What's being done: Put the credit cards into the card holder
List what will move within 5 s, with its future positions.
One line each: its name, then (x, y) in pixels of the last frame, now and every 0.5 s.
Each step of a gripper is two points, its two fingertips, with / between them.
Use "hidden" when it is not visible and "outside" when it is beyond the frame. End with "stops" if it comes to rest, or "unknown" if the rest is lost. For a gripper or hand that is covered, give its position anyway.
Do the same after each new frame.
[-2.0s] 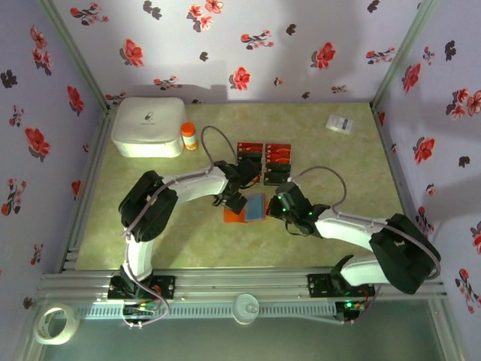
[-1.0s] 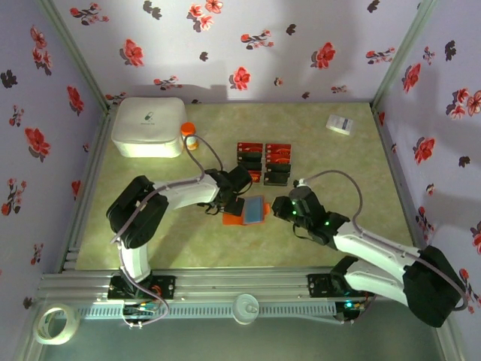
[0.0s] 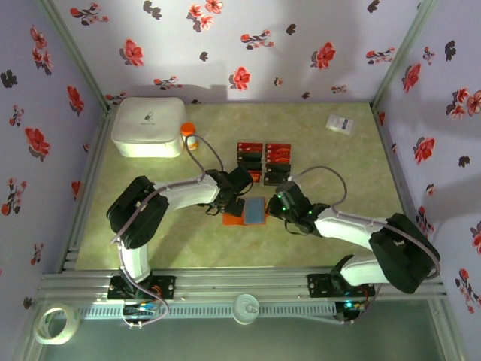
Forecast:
robot's left gripper: (209, 202)/(234, 209) (209, 202)/(234, 208) (210, 200)/(235, 207) (210, 200)/(235, 207) (211, 201)/(237, 206) (240, 189)/(266, 186) (242, 206)/(264, 197) (232, 208)/(254, 202) (227, 206)/(250, 205) (225, 208)/(248, 211) (225, 207)/(248, 212)
robot's right gripper: (271, 204)/(271, 204) (278, 212)/(278, 212) (268, 201)/(268, 201) (261, 209)/(262, 209) (261, 208)/(261, 208) (261, 208)/(261, 208) (261, 208)/(261, 208) (261, 208)/(261, 208) (262, 208)/(262, 208) (264, 206)/(264, 206) (264, 204)/(264, 204)

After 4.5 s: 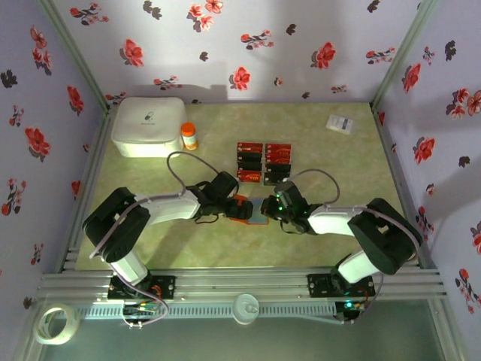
robot's right gripper: (264, 206)/(264, 206) (264, 203)/(264, 204) (259, 203)/(259, 203) (258, 203)/(258, 203) (257, 203)/(258, 203) (257, 199)/(257, 199) (259, 203)/(260, 203) (254, 202)/(254, 202) (251, 201)/(252, 201) (251, 196)/(256, 199) (249, 197)/(254, 201)

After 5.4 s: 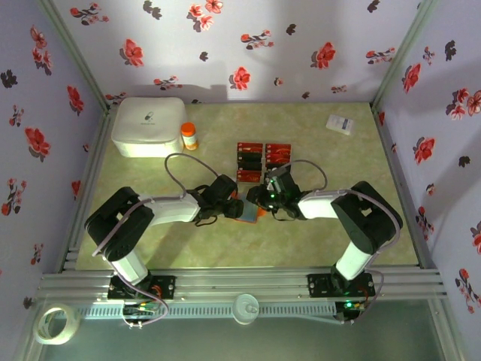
robot's left gripper: (228, 206)/(240, 209) (228, 206)/(246, 209) (215, 203)/(238, 202) (196, 201)/(217, 195) (192, 210)/(215, 204) (192, 210)/(215, 204) (196, 199)/(219, 194) (202, 199)/(225, 196) (199, 202)/(223, 200) stops
robot's right gripper: (248, 197)/(253, 200) (245, 197)/(251, 200) (235, 191)/(244, 196) (226, 193)/(236, 199) (223, 191)/(232, 197) (227, 197)/(231, 199) (231, 202)/(233, 203) (231, 202)/(234, 203) (234, 205)/(241, 208) (239, 183)/(248, 186) (249, 167)/(259, 164)

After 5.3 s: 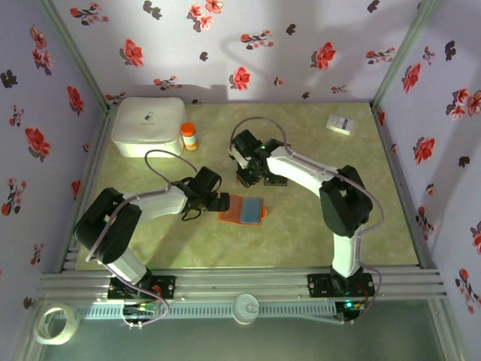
red credit card: (249, 176) (249, 176) (249, 176) (250, 176) hidden (247, 185) (247, 194) (247, 201) (247, 203) stops
robot's right gripper: (247, 180)/(254, 173) (244, 174)/(250, 167) (248, 175)/(251, 171) (252, 172)/(253, 171) (250, 167)/(250, 166) (248, 175)/(248, 175) (252, 199)/(252, 199) (252, 203)/(252, 204) stops

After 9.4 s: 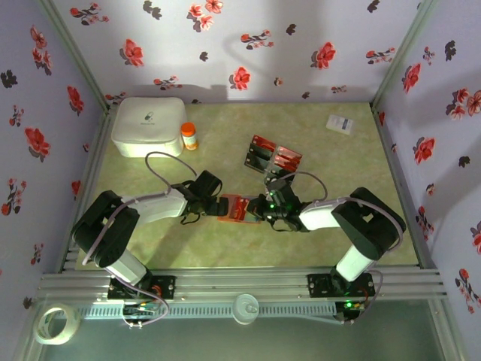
red credit card: (240, 209) (239, 208) (238, 208) (237, 208) (233, 208) (230, 208) (228, 208) (226, 207) stops
robot's right gripper: (247, 208)/(247, 208) (248, 208)/(249, 208) (243, 206)/(249, 208) (243, 199)/(246, 200) (233, 206)/(235, 207) (232, 206)/(235, 206) (235, 206)/(237, 206) (231, 209)/(233, 209) (230, 208)/(233, 208) (236, 204)/(237, 204) (234, 205)/(234, 205)

